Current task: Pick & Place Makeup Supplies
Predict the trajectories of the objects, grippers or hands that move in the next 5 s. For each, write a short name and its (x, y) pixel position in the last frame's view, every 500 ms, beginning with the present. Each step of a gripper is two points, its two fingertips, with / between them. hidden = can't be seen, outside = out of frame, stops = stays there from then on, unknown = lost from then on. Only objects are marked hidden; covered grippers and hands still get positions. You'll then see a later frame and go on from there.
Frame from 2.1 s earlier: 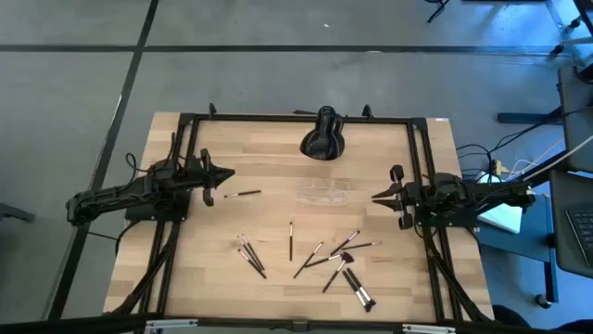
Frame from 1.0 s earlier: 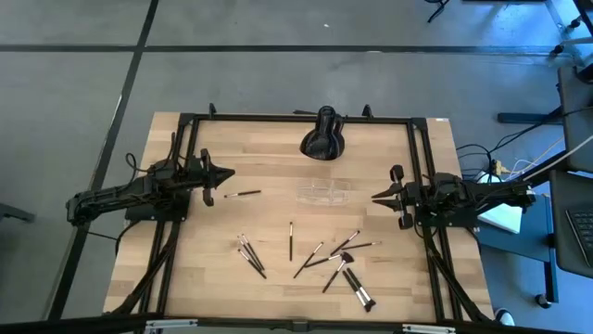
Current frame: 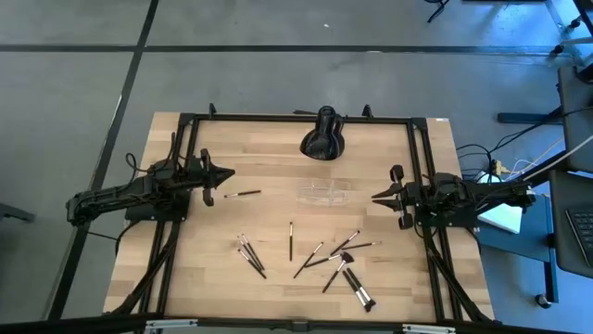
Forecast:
slim black makeup brush: (345, 243) (345, 243) (345, 243) (345, 243) (345, 243) (345, 243) (345, 243) (345, 243) (345, 243) (352, 242) (365, 241)
robot's left gripper: (235, 172)/(235, 172) (235, 172)/(235, 172) (235, 172)/(235, 172) (235, 172)/(235, 172) (231, 158)/(231, 159) (227, 150)/(227, 150) stops
robot's right gripper: (372, 203)/(372, 199) (391, 172)/(391, 169) (375, 174)/(375, 172) (362, 196)/(362, 195) (342, 208)/(343, 206) (326, 222)/(327, 219) (340, 238)/(346, 233) (353, 237)/(360, 236) (344, 238)/(352, 238) (357, 236)/(365, 235) (372, 228)/(375, 228)

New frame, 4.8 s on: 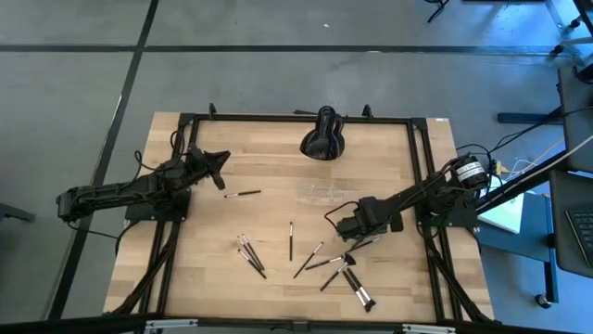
slim black makeup brush: (359, 240) (373, 241) (375, 241) (375, 241) (375, 241) (378, 243) (379, 240) (371, 221) (362, 204) (356, 195) (350, 187)
slim black makeup brush: (363, 245) (374, 248) (374, 248) (374, 248) (374, 248) (375, 251) (377, 250) (375, 242) (372, 235) (371, 233) (369, 230)
robot's right gripper: (368, 228)/(373, 228) (374, 226)/(377, 225) (375, 227)/(379, 227) (373, 228)/(377, 227) (375, 234)/(378, 234) (379, 236)/(382, 236) (376, 232)/(378, 232) (364, 210)/(366, 210) (354, 182)/(356, 181) (346, 181)/(348, 180) (343, 174)/(345, 173)

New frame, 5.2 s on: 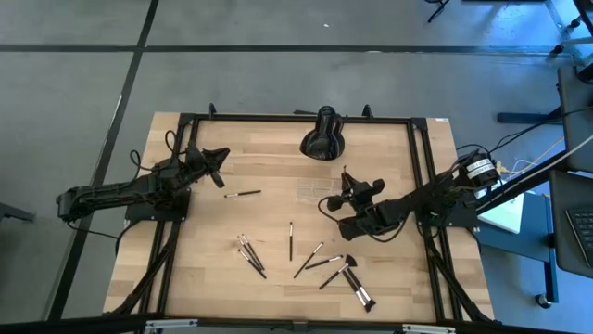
slim black makeup brush: (347, 184) (337, 187) stops
slim black makeup brush: (309, 260) (309, 260) (309, 260) (309, 260) (309, 260) (308, 259) (304, 255) (301, 250) stops
slim black makeup brush: (291, 241) (291, 241) (291, 241) (291, 241) (291, 241) (290, 240) (288, 236) (285, 232) stops
robot's left gripper: (229, 149)/(230, 150) (231, 151)/(231, 152) (232, 154)/(233, 155) (233, 156)/(234, 157) (233, 156)/(234, 157) (234, 157)/(234, 158) (237, 162)/(238, 163) (242, 169)/(243, 171) (251, 177)/(251, 180) (270, 196)/(270, 204) (291, 214)/(290, 222)
robot's right gripper: (342, 174)/(345, 173) (338, 175)/(346, 172) (331, 210)/(335, 205) (334, 255)/(337, 249) (332, 265)/(333, 257) (335, 265)/(334, 256) (335, 258)/(335, 256) (335, 256)/(334, 253) (333, 256)/(333, 254) (330, 255)/(330, 255) (332, 244)/(334, 239)

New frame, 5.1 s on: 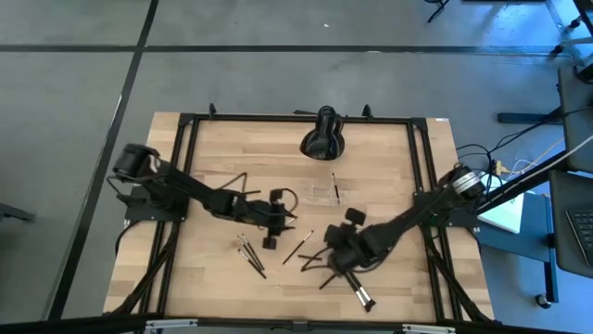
slim black makeup brush: (318, 259) (325, 257) (325, 256) (324, 254) (320, 244) (317, 218) (314, 201) stops
robot's left gripper: (297, 221)/(296, 229) (322, 247)/(320, 255) (321, 252)/(319, 259) (318, 252)/(317, 255) (318, 246)/(318, 247) (321, 213)/(321, 214) (317, 200)/(317, 201) stops
robot's right gripper: (333, 237)/(335, 231) (335, 226)/(339, 221) (335, 225)/(340, 220) (335, 226)/(340, 221) (342, 228)/(347, 223) (347, 234)/(352, 228) (344, 215)/(348, 212) (333, 219)/(344, 208) (325, 221)/(333, 208) (352, 201)/(358, 193) (352, 207)/(351, 197)

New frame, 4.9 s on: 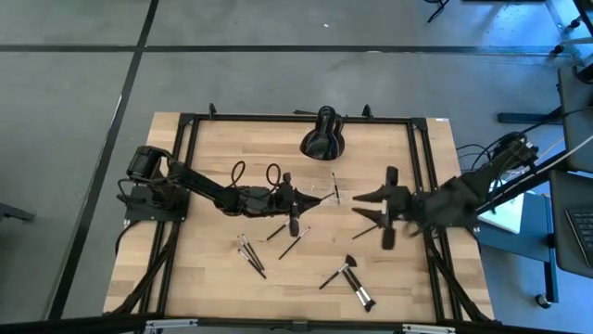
slim black makeup brush: (318, 200) (318, 199) (319, 197) (319, 197) (319, 197) (319, 197) (322, 195) (335, 185) (350, 178) (347, 181) (343, 183)
robot's right gripper: (350, 206)/(351, 197) (361, 201)/(360, 193) (345, 197)/(346, 187) (326, 201)/(327, 191) (324, 196)/(325, 189) (324, 194)/(325, 191) (324, 192)/(324, 190) (334, 184)/(335, 183) (346, 176)/(347, 175) (339, 180)/(340, 178) (335, 183)/(339, 179)

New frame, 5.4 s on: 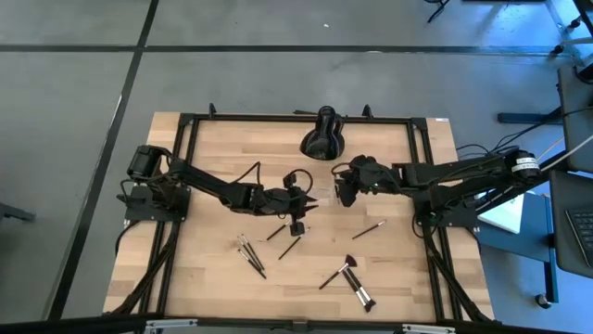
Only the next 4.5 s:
slim black makeup brush: (283, 228) (283, 228) (283, 228) (283, 228) (284, 229) (284, 228) (287, 211) (299, 206) (304, 205) (305, 205)
robot's left gripper: (317, 201)/(317, 205) (306, 217)/(306, 221) (290, 223)/(291, 229) (288, 216)/(290, 223) (284, 217)/(286, 222) (285, 217)/(285, 219) (292, 203)/(293, 204) (310, 199)/(310, 200) stops
robot's right gripper: (334, 181)/(339, 176) (337, 202)/(340, 196) (336, 200)/(340, 195) (334, 203)/(338, 198) (334, 203)/(338, 198) (333, 203)/(337, 198) (330, 207)/(334, 202) (311, 218)/(314, 211) (318, 204)/(321, 198) (316, 199)/(319, 193)

